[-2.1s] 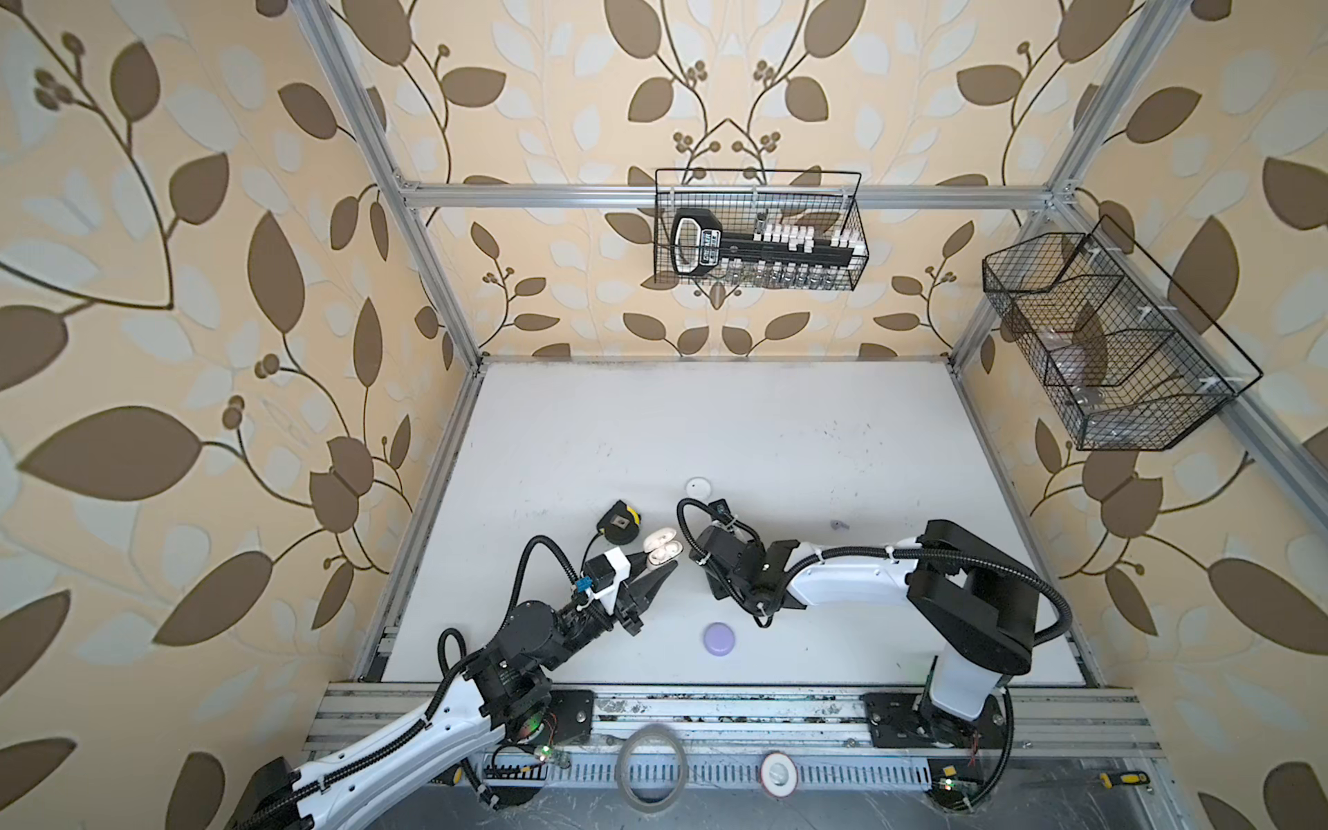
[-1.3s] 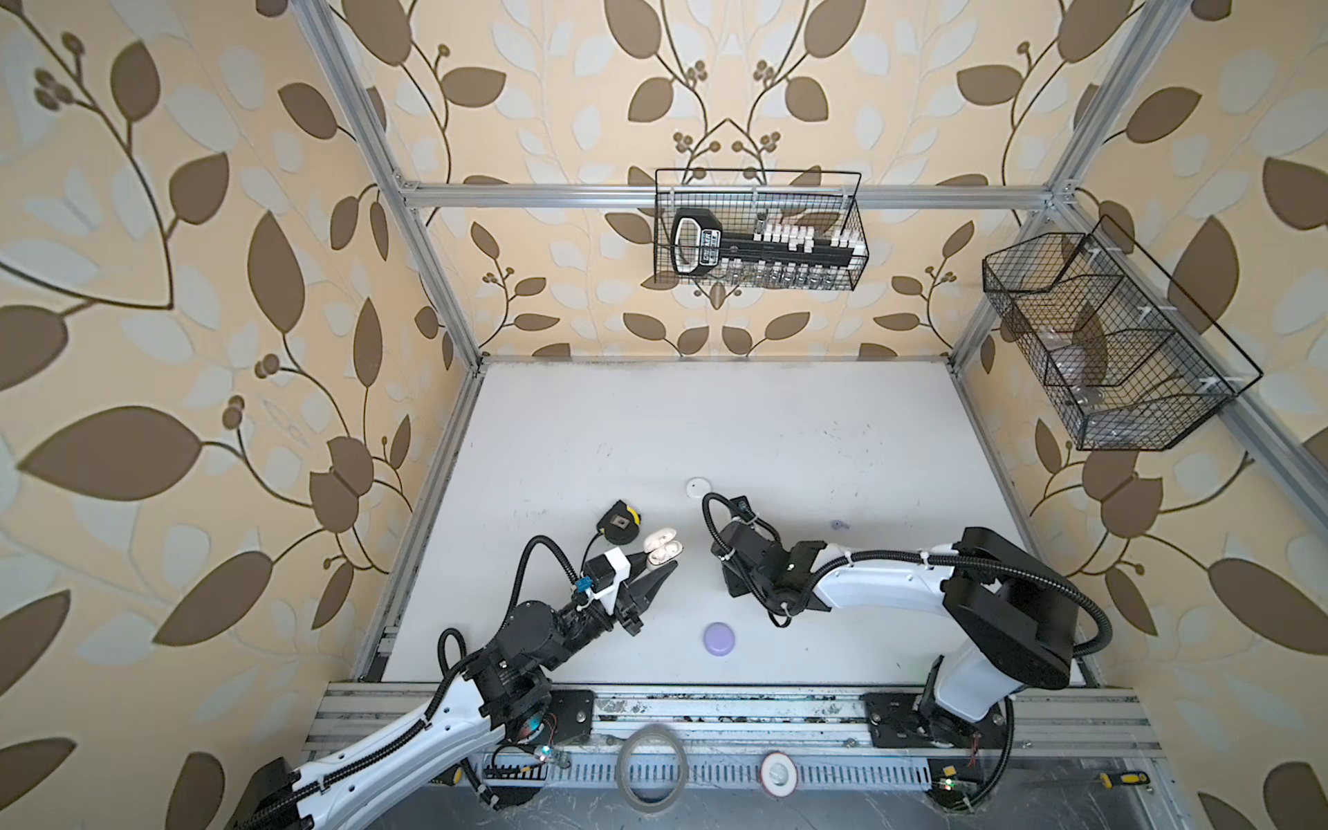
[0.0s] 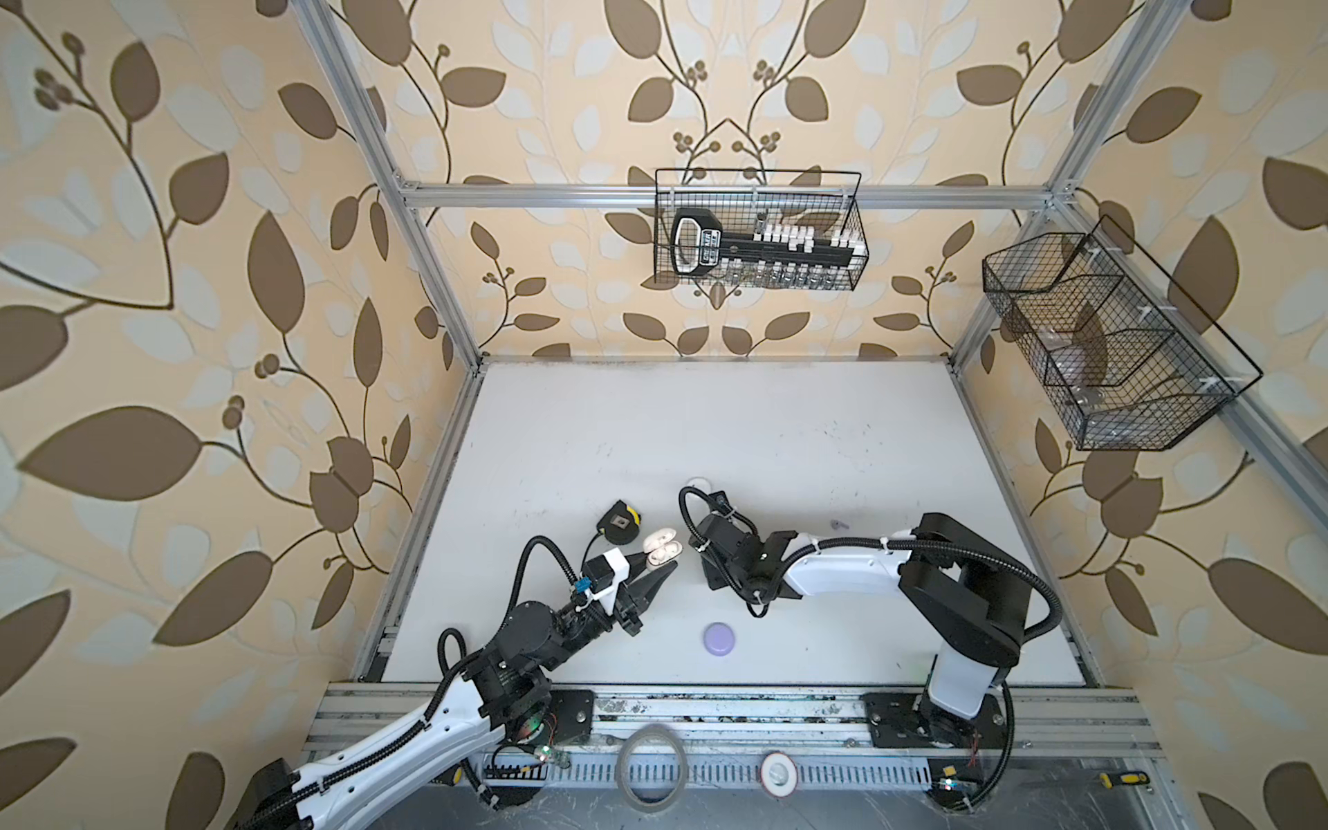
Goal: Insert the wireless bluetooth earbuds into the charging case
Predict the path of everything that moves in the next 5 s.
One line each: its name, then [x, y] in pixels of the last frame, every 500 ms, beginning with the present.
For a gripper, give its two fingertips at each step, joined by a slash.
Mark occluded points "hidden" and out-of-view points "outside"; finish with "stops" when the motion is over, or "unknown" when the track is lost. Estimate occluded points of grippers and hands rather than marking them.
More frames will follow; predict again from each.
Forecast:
pale pink earbud: hidden hidden [718, 531] [674, 547] [661, 552] stops
robot's right gripper: [717, 554]/[724, 553] [726, 521]/[732, 519] [717, 531]/[722, 527] [670, 555]/[674, 549] [658, 557]/[662, 551] [653, 555]/[658, 549] [656, 551]/[660, 545] [653, 547]/[657, 542] [651, 547]/[656, 542] [648, 550]/[659, 539] [654, 553]/[671, 535]

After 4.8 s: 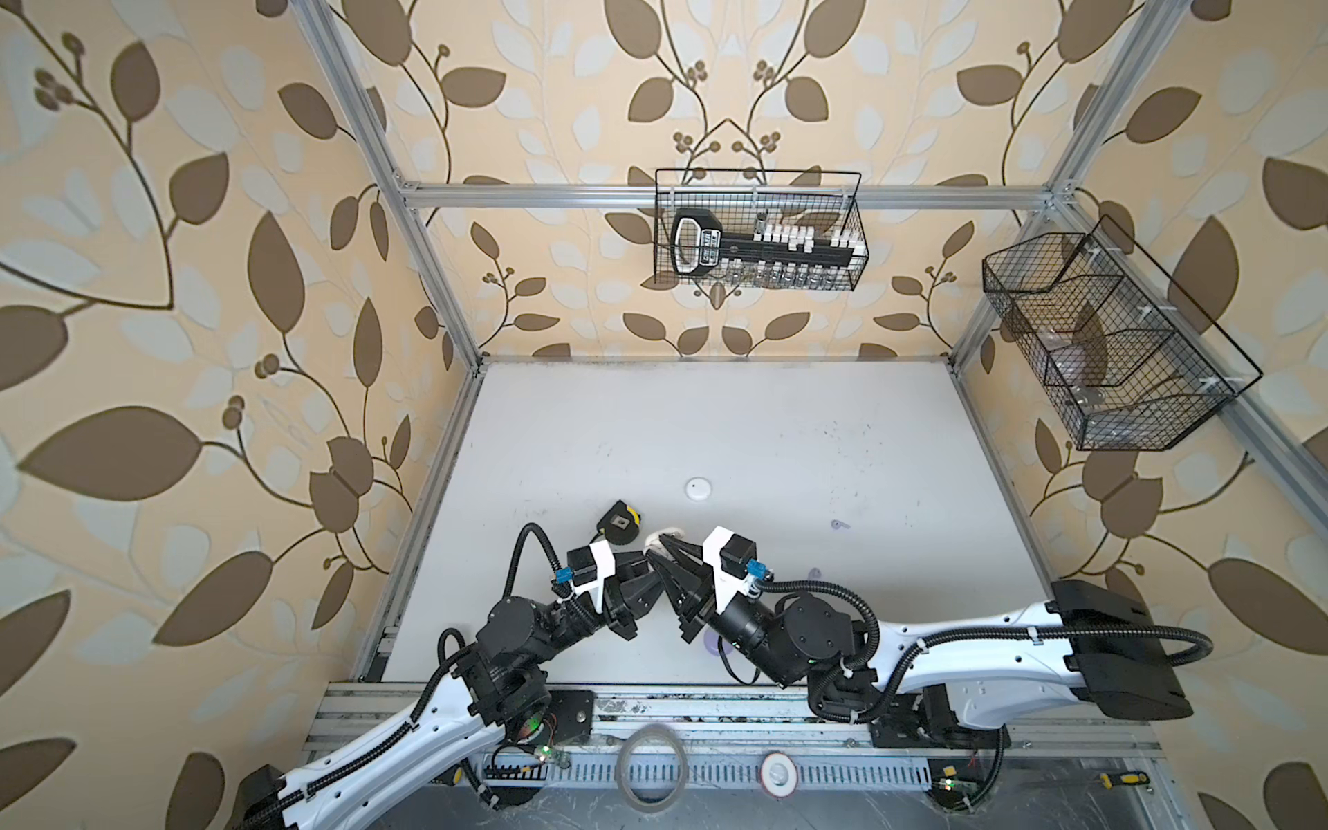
pale pink charging case: [664, 548] [681, 550] [693, 553] [694, 554] [692, 554] [687, 543] [675, 527] stops
pale pink earbud: [654, 546] [674, 551] [688, 555] [690, 556] hidden [683, 537] [672, 531] stops
robot's left gripper: [673, 552]/[679, 562] [684, 552]/[690, 563] [695, 560]/[700, 571] [695, 559]/[700, 570] [695, 560]/[700, 571] [692, 553]/[698, 564] [668, 519]/[675, 526] stops
robot's right gripper: [649, 552]/[661, 539] [675, 544]/[695, 526] [704, 561]/[726, 546] [683, 574]/[703, 560] [671, 568]/[687, 557] [673, 561]/[691, 549] [820, 482]/[841, 483] [893, 484]/[917, 497] [863, 508]/[893, 519] [867, 516]/[888, 523] [873, 505]/[892, 511]

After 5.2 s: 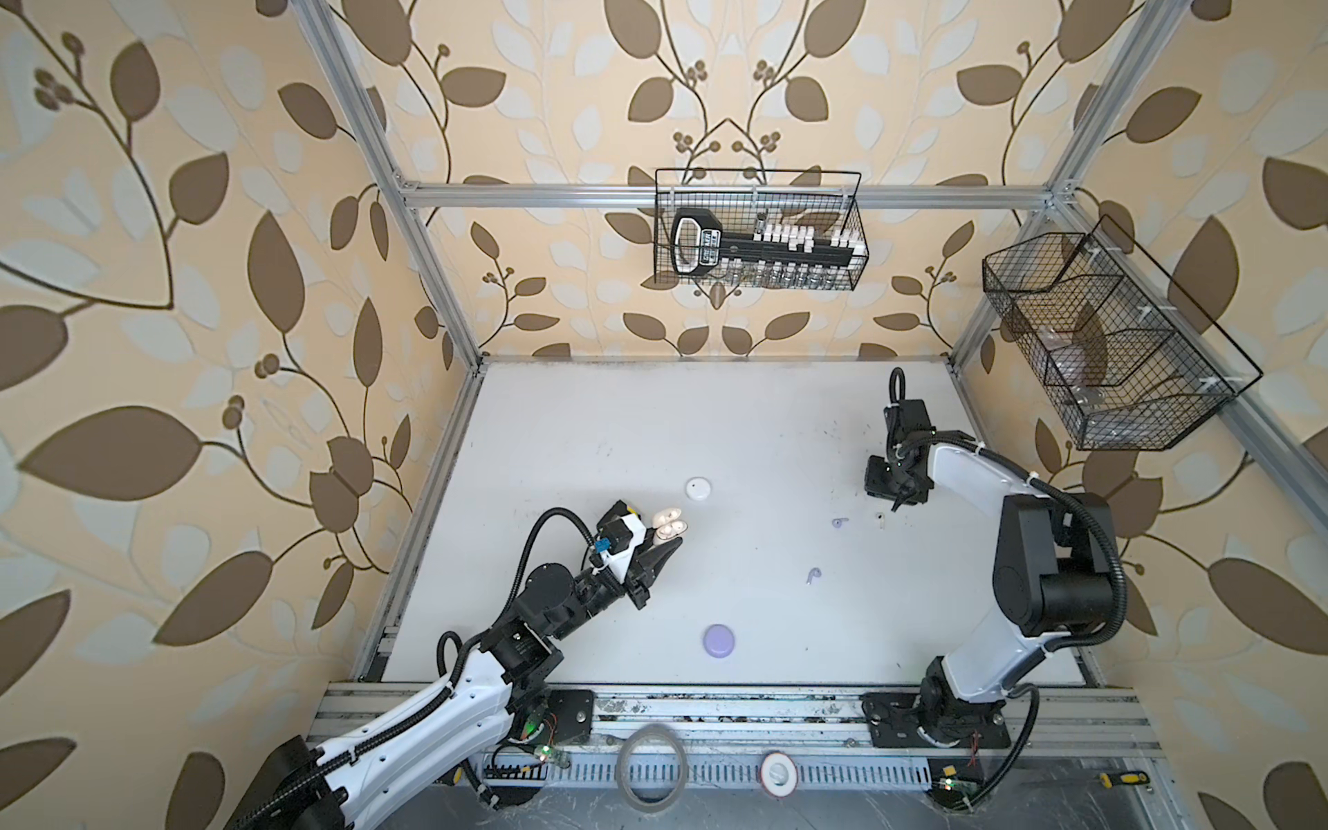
pale pink charging case: [668, 523] [668, 527] [668, 527] [668, 527] [668, 527] [669, 525] [670, 523] [660, 517] [612, 500] stops
pale pink earbud: [664, 529] [664, 533] [664, 533] [664, 533] [664, 533] [665, 531] [666, 529] [655, 523] [608, 505] stops
pale pink earbud: [888, 517] hidden hidden hidden hidden hidden hidden [699, 625] [699, 625] hidden hidden
robot's left gripper: [670, 528]/[677, 536] [671, 531]/[677, 539] [671, 532]/[678, 540] [671, 532]/[678, 541] [671, 532]/[678, 540] [674, 534]/[681, 543] [687, 544]/[692, 554] [660, 517]/[667, 522] [611, 504]/[619, 505] stops
robot's right gripper: [873, 490]/[892, 495] [872, 511]/[892, 513] [874, 512]/[889, 515] [875, 514]/[887, 516] [877, 514]/[884, 515] [871, 487]/[876, 488] [766, 479]/[770, 477] [765, 498]/[779, 496] [704, 628]/[722, 612] [690, 636]/[709, 617] [712, 607]/[729, 594]

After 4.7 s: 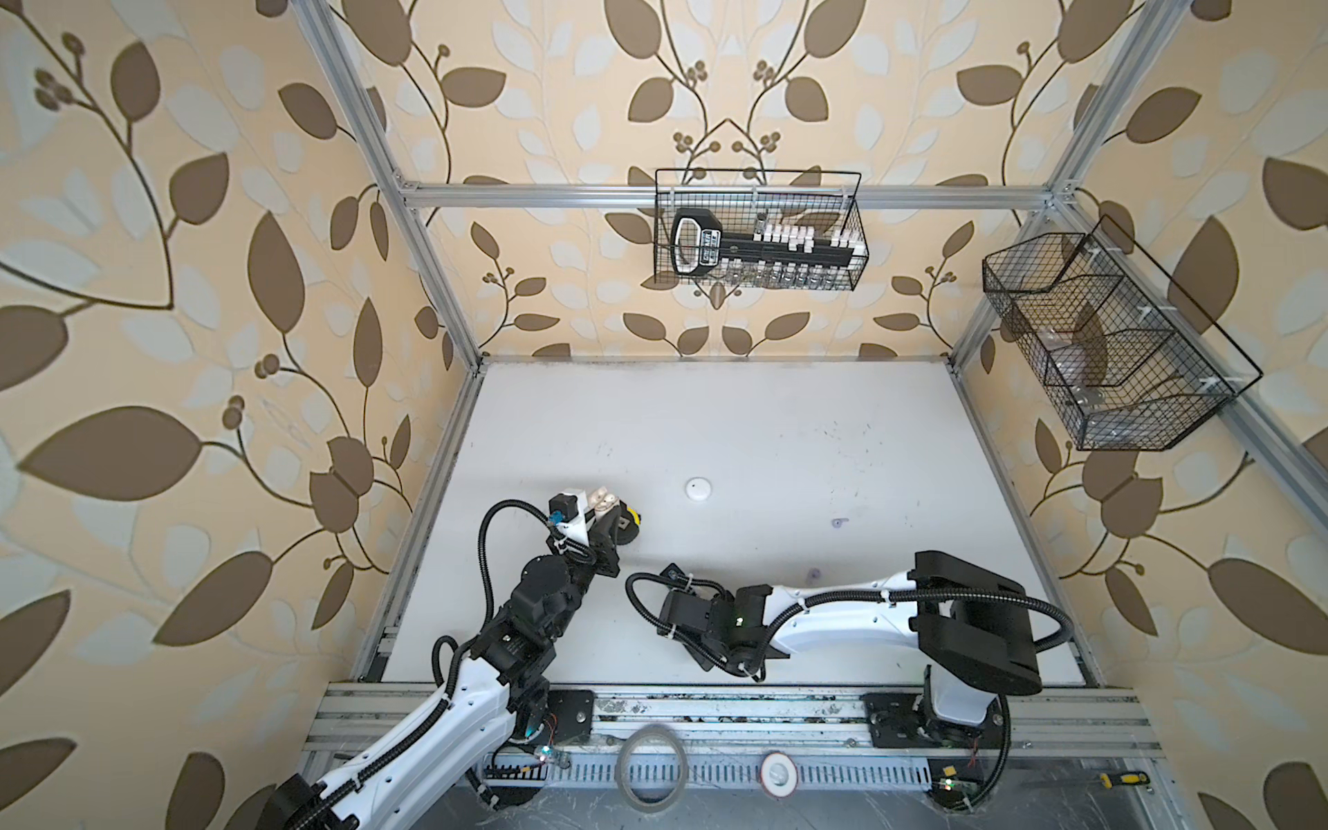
robot's right gripper: [694, 631]/[711, 615] [725, 594]/[743, 583] [753, 596]/[774, 585] [748, 594]/[767, 584] [727, 572]/[746, 564] [737, 564]/[756, 558] [752, 557]/[771, 552] [777, 557]/[790, 555] [762, 540]/[773, 539] [747, 545]/[770, 539] [758, 562]/[781, 551]

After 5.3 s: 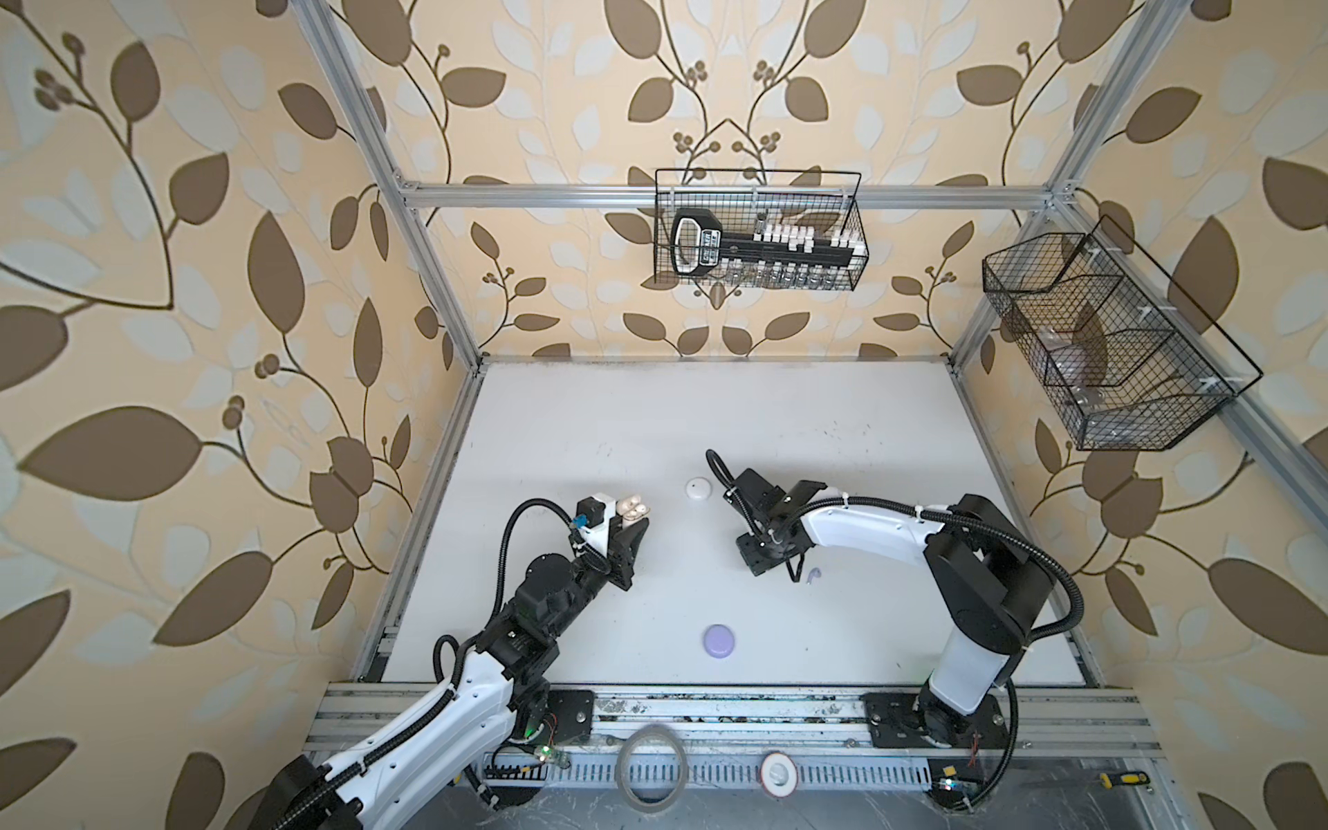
pale pink charging case: [631, 510] [675, 535] [687, 552] [689, 556] [688, 556] [682, 540] [690, 515] [699, 501] [688, 492] [681, 481] [678, 480]
pale pink earbud: [627, 515] [671, 541] [681, 558] [683, 562] [681, 562] [677, 547] [686, 524] [695, 511] [684, 502] [676, 492] hidden
pale pink earbud: hidden hidden hidden hidden hidden hidden [745, 499] [717, 500] [698, 498] [692, 485] [683, 478]
robot's left gripper: [636, 516]/[644, 520] [679, 539]/[684, 549] [689, 557]/[693, 568] [690, 561]/[694, 572] [690, 561]/[694, 572] [687, 556]/[692, 568] [698, 516]/[704, 526] [704, 508]/[710, 519] [690, 489]/[697, 499] stops
robot's right gripper: [750, 561]/[771, 550] [751, 553]/[766, 546] [751, 552]/[762, 547] [751, 550]/[758, 546] [756, 552]/[762, 550] [753, 510]/[758, 508] [754, 496]/[759, 492] [715, 507]/[719, 501] [687, 511]/[691, 505] [692, 489]/[697, 483] [679, 480]/[684, 475]

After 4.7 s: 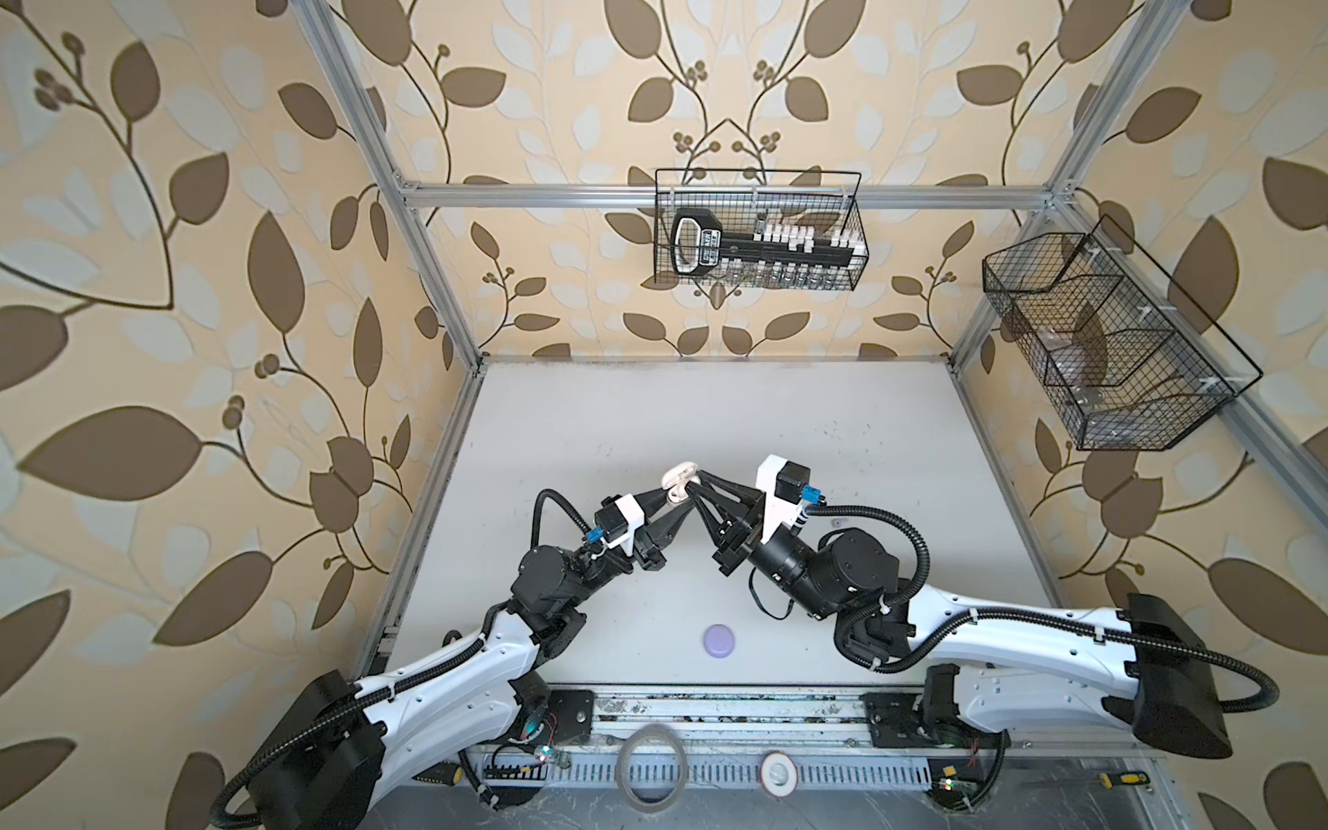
pale pink charging case: [681, 481] [677, 480] [678, 481] [679, 483] [681, 487] [683, 488] [698, 530] [711, 571] [712, 549] [692, 519] hidden
pale pink earbud: [676, 492] hidden hidden hidden hidden [678, 498] [692, 539] [705, 578] hidden hidden hidden
pale pink earbud: [691, 479] [680, 478] [677, 480] [678, 483] [680, 487] [689, 490] [707, 533] [718, 575] hidden hidden hidden
robot's left gripper: [687, 484]/[695, 494] [686, 483]/[693, 493] [683, 483]/[690, 492] [683, 486]/[690, 495] [687, 492]/[694, 501] [687, 492]/[694, 502] [708, 530]/[712, 542] [711, 570]/[712, 583] [707, 569]/[708, 582] [688, 516]/[695, 519] [669, 519]/[677, 517]
robot's right gripper: [690, 483]/[695, 478] [675, 480]/[680, 475] [667, 481]/[672, 476] [670, 487]/[676, 482] [677, 494]/[682, 489] [675, 506]/[691, 491] [749, 466]/[764, 456] [710, 527]/[719, 513] [702, 569]/[708, 553] [758, 561]/[782, 542] [721, 652]/[756, 616]

